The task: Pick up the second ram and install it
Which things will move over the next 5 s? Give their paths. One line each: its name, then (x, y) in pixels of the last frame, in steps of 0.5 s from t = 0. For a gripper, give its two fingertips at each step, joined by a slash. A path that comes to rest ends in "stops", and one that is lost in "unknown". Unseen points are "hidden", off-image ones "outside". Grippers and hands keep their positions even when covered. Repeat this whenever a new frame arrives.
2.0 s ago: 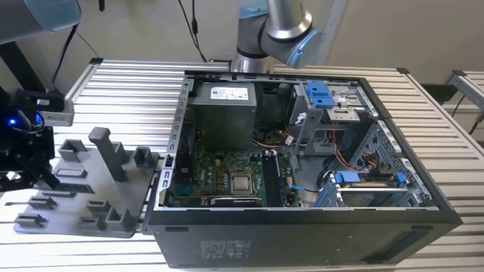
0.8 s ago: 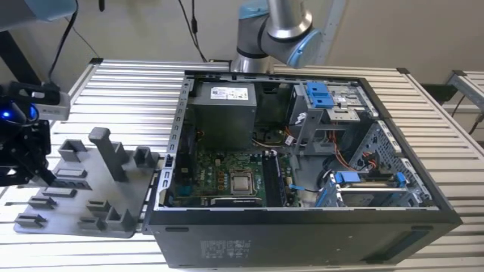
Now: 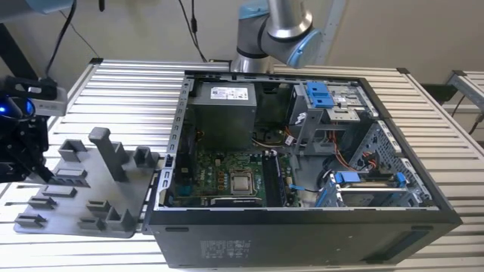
RAM stick: (54, 180) (52, 178) (50, 177) (49, 175) (47, 173) (45, 170) (43, 167) (41, 165) (39, 163) (37, 161) (36, 158)
gripper: (46, 179)/(44, 182) (44, 178)/(43, 180) (43, 176)/(41, 178) (41, 174)/(39, 177) (39, 173)/(38, 175) (37, 170)/(35, 172) (34, 167)/(32, 169) (32, 164)/(30, 166) (31, 162)/(29, 164) (29, 160)/(28, 162) (27, 156)/(26, 159)

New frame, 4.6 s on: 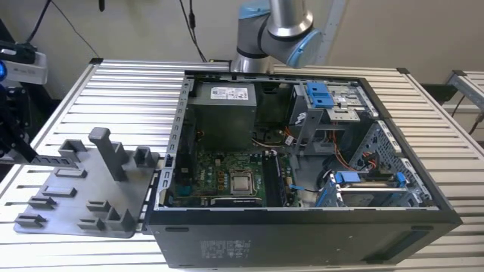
RAM stick: (37, 160) (35, 157) (33, 155) (31, 152) (28, 149) (26, 145) (23, 141) (20, 138) (17, 134) (15, 129) (11, 125)
gripper: (29, 159)/(28, 161) (27, 156)/(25, 158) (25, 154)/(23, 156) (23, 151)/(22, 153) (21, 148)/(19, 150) (18, 144)/(16, 147) (15, 140)/(13, 143) (12, 136)/(10, 139) (10, 133)/(8, 135) (6, 128)/(4, 131) (2, 124)/(0, 127)

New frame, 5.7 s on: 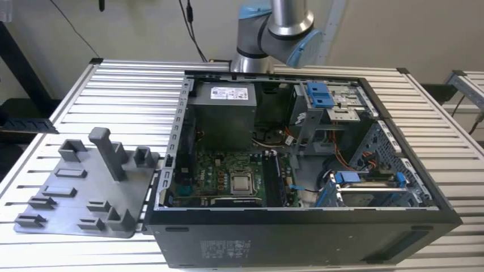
RAM stick: (10, 124) (11, 124) (15, 124) (20, 124) (25, 124) (31, 124) (38, 124) (47, 124) (56, 124) (65, 125) (74, 125)
gripper: (1, 123)/outside (2, 123)/outside (6, 123)/(4, 125) (11, 123)/(10, 125) (16, 123)/(14, 125) (22, 123)/(20, 125) (31, 123)/(29, 125) (40, 123)/(38, 125) (49, 123)/(47, 125) (59, 123)/(58, 125) (69, 123)/(68, 125)

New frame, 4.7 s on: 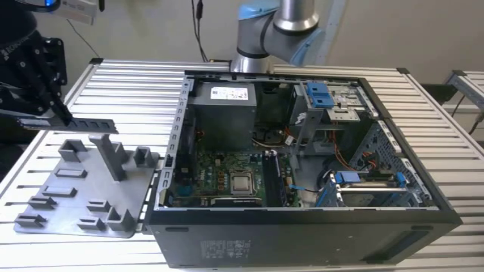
RAM stick: (68, 125) (78, 125) (89, 125) (99, 125) (109, 125) (120, 125) (129, 125) (138, 125) (146, 125) (156, 125) (167, 125)
gripper: (63, 123)/(62, 125) (74, 122)/(72, 125) (84, 122)/(83, 125) (95, 122)/(94, 125) (106, 122)/(105, 125) (116, 122)/(115, 125) (126, 122)/(125, 124) (135, 122)/(134, 124) (145, 122)/(144, 124) (155, 122)/(154, 124) (165, 122)/(164, 124)

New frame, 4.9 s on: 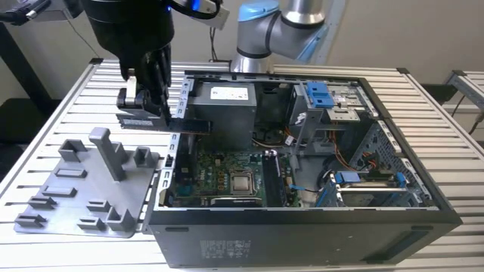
RAM stick: (165, 125) (176, 125) (185, 124) (192, 124) (196, 124) (200, 123) (207, 123) (214, 123) (222, 123) (229, 123) (236, 123)
gripper: (163, 122)/(162, 124) (173, 122)/(173, 124) (183, 122)/(183, 124) (190, 121)/(190, 124) (194, 121)/(194, 123) (197, 121)/(197, 123) (205, 121)/(205, 123) (212, 121)/(212, 123) (220, 121)/(220, 123) (228, 121)/(228, 123) (235, 121)/(235, 123)

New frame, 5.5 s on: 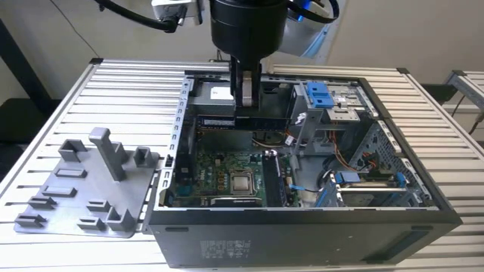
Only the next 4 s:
RAM stick: (243, 123) (249, 123) (256, 123) (262, 123) (267, 123) (272, 123) (277, 123) (280, 123) (283, 123)
gripper: (242, 121)/(242, 123) (248, 121)/(249, 123) (255, 121)/(255, 123) (260, 121)/(260, 123) (265, 121)/(266, 123) (270, 121)/(270, 123) (274, 121)/(274, 123) (278, 121)/(278, 123) (281, 121)/(281, 123)

